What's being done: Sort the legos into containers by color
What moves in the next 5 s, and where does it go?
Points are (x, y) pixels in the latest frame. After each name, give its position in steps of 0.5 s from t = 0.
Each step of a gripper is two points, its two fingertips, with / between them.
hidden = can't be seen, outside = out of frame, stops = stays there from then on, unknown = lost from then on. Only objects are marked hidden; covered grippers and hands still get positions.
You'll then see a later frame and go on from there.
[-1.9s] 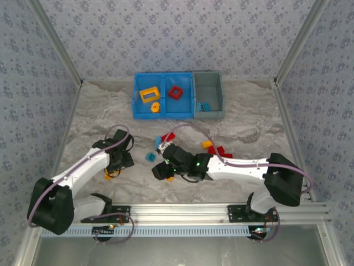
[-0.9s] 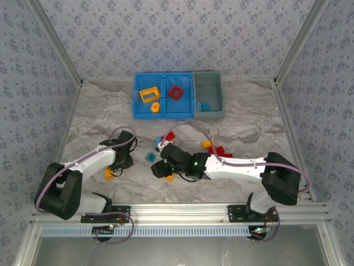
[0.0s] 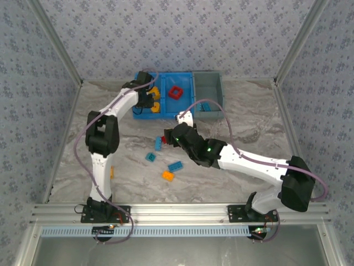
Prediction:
narrow red lego brick: (168, 137) (168, 137) (168, 137) (168, 137) (170, 128) (172, 119) (173, 111) (172, 110) (172, 108) stops
robot's left gripper: (144, 105)/(148, 105) (142, 108)/(151, 108) (138, 116)/(152, 117) (133, 140)/(146, 143) (123, 152)/(136, 156) (123, 154)/(136, 156) (140, 140)/(153, 142) (162, 130)/(177, 133) (164, 129)/(179, 132) (151, 131)/(167, 133) (134, 140)/(149, 140)
robot's right gripper: (169, 129)/(185, 126) (175, 126)/(190, 127) (168, 127)/(181, 133) (168, 130)/(179, 139) (166, 131)/(175, 139) (170, 134)/(173, 137) (176, 101)/(180, 103) (177, 99)/(181, 99) (172, 102)/(180, 103) (180, 87)/(190, 89) (185, 121)/(197, 120)

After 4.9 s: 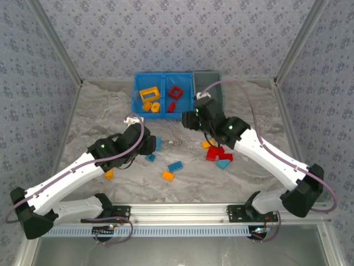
yellow sloped lego brick: (109, 172) (109, 172) (110, 173) (116, 171) (123, 167) (127, 158) (132, 148) hidden (140, 108) (139, 109) hidden
robot's left gripper: (135, 139)/(151, 140) (102, 168)/(119, 159) (100, 180)/(117, 168) (113, 169)/(126, 159) (118, 168)/(129, 161) (123, 167)/(127, 165) (138, 125)/(143, 124) (140, 102)/(144, 101) (139, 107)/(148, 107) (145, 94)/(156, 93) (161, 121)/(174, 121)
robot's right gripper: (186, 116)/(197, 115) (163, 159)/(176, 152) (152, 165)/(164, 158) (152, 164)/(164, 157) (152, 165)/(164, 158) (151, 164)/(163, 157) (159, 139)/(174, 135) (165, 122)/(180, 121) (167, 121)/(183, 121) (209, 142)/(224, 147) (216, 160)/(230, 166)

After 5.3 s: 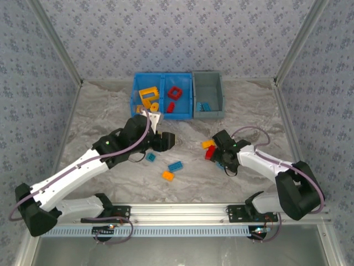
teal sloped lego brick: (222, 164) hidden hidden hidden (217, 109) stops
robot's left gripper: (161, 135)/(174, 137) (164, 138)/(176, 141) (177, 131)/(190, 135) (190, 124)/(203, 127) (188, 127)/(201, 130) (173, 139)/(186, 141) (166, 152)/(178, 157) (159, 176)/(174, 181) (162, 175)/(174, 179) (161, 169)/(170, 172) (143, 119)/(151, 117)
robot's right gripper: (216, 159)/(229, 166) (219, 160)/(227, 164) (209, 111)/(217, 113) (209, 104)/(217, 104) (207, 102)/(219, 101) (212, 91)/(226, 92) (201, 143)/(214, 142) (193, 164)/(207, 161) (196, 171)/(209, 169) (192, 171)/(204, 168) (165, 141)/(178, 134)

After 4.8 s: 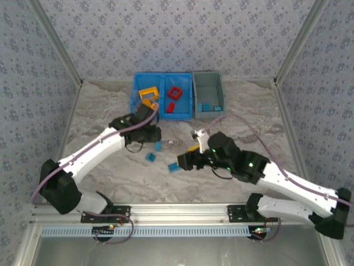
red lego brick: hidden (210, 155) (210, 155) (210, 155) (210, 155) (210, 155) hidden hidden (181, 109) stops
robot's left gripper: (148, 136)/(157, 136) (142, 106)/(150, 105) (141, 107)/(153, 105) (145, 106)/(158, 104) (166, 152)/(179, 156) (168, 157)/(181, 162) (157, 150)/(172, 153) (149, 144)/(165, 146) (150, 144)/(166, 146) (157, 141)/(173, 143) (187, 141)/(198, 150)
robot's right gripper: (177, 157)/(189, 151) (164, 129)/(179, 125) (166, 126)/(182, 122) (199, 133)/(213, 135) (205, 154)/(219, 158) (205, 154)/(215, 157) (187, 135)/(195, 136) (174, 106)/(181, 106) (173, 106)/(184, 106) (177, 92)/(190, 92) (216, 140)/(229, 143)

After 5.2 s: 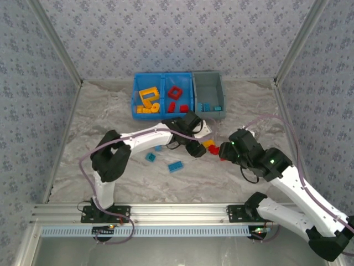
yellow rectangular lego brick: (208, 144) (208, 144) (209, 144) (200, 136) (176, 116) (154, 98) stops
robot's left gripper: (195, 141)/(202, 152) (201, 143)/(207, 154) (208, 144)/(211, 148) (193, 138)/(197, 143) (148, 112)/(153, 113) (148, 96)/(153, 96) (148, 102)/(157, 102) (139, 93)/(150, 93) (124, 127)/(138, 127) (122, 151)/(135, 151) (141, 148)/(153, 149)
robot's right gripper: (223, 149)/(237, 153) (227, 147)/(241, 151) (227, 147)/(241, 151) (214, 142)/(228, 144) (171, 142)/(184, 137) (163, 132)/(176, 128) (163, 131)/(176, 128) (161, 135)/(174, 132) (153, 144)/(166, 142) (157, 142)/(162, 142) (184, 122)/(188, 123)

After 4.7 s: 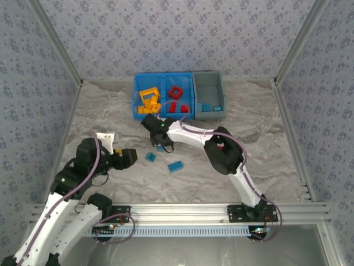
long blue lego brick: (160, 144) hidden hidden hidden (212, 99) stops
robot's left gripper: (123, 152)/(136, 152) (156, 146)/(168, 148) (177, 134)/(190, 137) (190, 132)/(202, 137) (205, 143)/(219, 144) (209, 150)/(220, 149) (208, 150)/(216, 150) (209, 147)/(219, 148) (209, 153)/(218, 156) (214, 151)/(217, 153) (202, 144)/(205, 145)
robot's right gripper: (159, 141)/(163, 141) (201, 111)/(205, 112) (210, 97)/(214, 97) (207, 94)/(217, 94) (234, 110)/(248, 114) (243, 134)/(256, 139) (241, 135)/(255, 139) (241, 136)/(254, 140) (238, 137)/(251, 142) (238, 140)/(251, 145) (234, 138)/(247, 144)

